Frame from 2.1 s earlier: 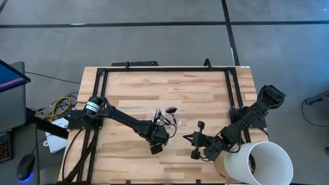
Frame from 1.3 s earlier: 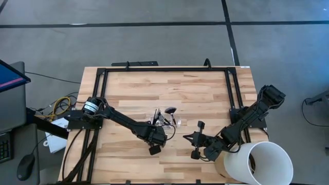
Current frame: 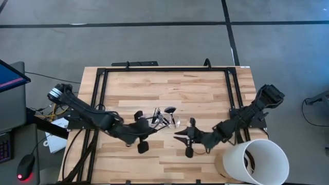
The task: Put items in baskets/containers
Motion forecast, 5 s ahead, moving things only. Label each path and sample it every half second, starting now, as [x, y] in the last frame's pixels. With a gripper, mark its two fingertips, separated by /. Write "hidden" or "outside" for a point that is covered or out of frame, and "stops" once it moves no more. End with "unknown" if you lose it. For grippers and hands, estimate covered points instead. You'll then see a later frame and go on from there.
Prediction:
thin black makeup brush: [161, 128] [158, 127] [156, 130] [156, 132] [156, 133] [155, 135] [154, 135] [152, 134] [151, 133] [153, 126] [155, 119]
robot's left gripper: [157, 130]/[157, 130] [153, 130]/[153, 130] [154, 135]/[154, 135] [154, 136]/[154, 136] [154, 136]/[154, 137] [154, 138]/[154, 139] [155, 133]/[155, 138] [156, 133]/[156, 136] [156, 135]/[156, 135] [153, 119]/[153, 120] [155, 116]/[155, 117]
robot's right gripper: [175, 137]/[175, 134] [169, 132]/[169, 127] [154, 134]/[155, 126] [155, 134]/[155, 127] [155, 132]/[155, 129] [154, 132]/[154, 132] [152, 133]/[152, 133] [148, 135]/[148, 135] [149, 137]/[149, 133] [156, 134]/[157, 128] [157, 134]/[158, 129]

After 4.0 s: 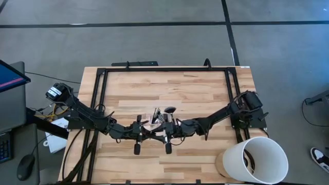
thin black makeup brush: [151, 133] [153, 126] [155, 119] [155, 116] stops
robot's left gripper: [156, 135]/[156, 135] [153, 119]/[153, 120] [155, 116]/[155, 117] [154, 115]/[154, 116] [154, 116]/[154, 117] [153, 116]/[154, 117] [153, 115]/[154, 116] [150, 119]/[151, 121] [145, 127]/[145, 129] [143, 140]/[142, 142] [144, 138]/[143, 139]
robot's right gripper: [149, 137]/[149, 133] [156, 134]/[157, 128] [157, 134]/[158, 129] [158, 134]/[158, 130] [158, 135]/[158, 130] [158, 135]/[158, 130] [158, 135]/[159, 130] [159, 133]/[160, 128] [160, 133]/[161, 129] [160, 134]/[160, 133] [160, 129]/[160, 129]

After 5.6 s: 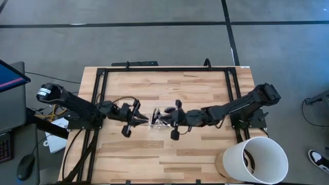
robot's left gripper: [149, 121]/[148, 123] [151, 112]/[151, 113] [152, 111]/[151, 113] [151, 110]/[151, 112] [145, 110]/[144, 112] [139, 109]/[139, 111] [132, 110]/[132, 112] [133, 111]/[132, 112] [132, 111]/[131, 112] [129, 110]/[129, 112] [127, 110]/[127, 112]
robot's right gripper: [159, 119]/[159, 119] [163, 110]/[163, 110] [166, 109]/[166, 109] [168, 114]/[168, 114] [178, 110]/[178, 110] [185, 109]/[185, 109] [191, 109]/[191, 109] [195, 109]/[195, 109] [198, 109]/[198, 109] stops

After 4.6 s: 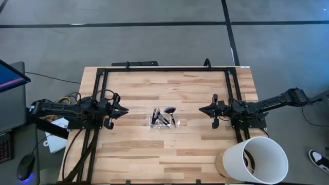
robot's right gripper: [199, 109]/[199, 109] [199, 110]/[199, 110] [199, 109]/[199, 109] [199, 110]/[199, 110] [202, 109]/[202, 109] [206, 112]/[206, 112] stops

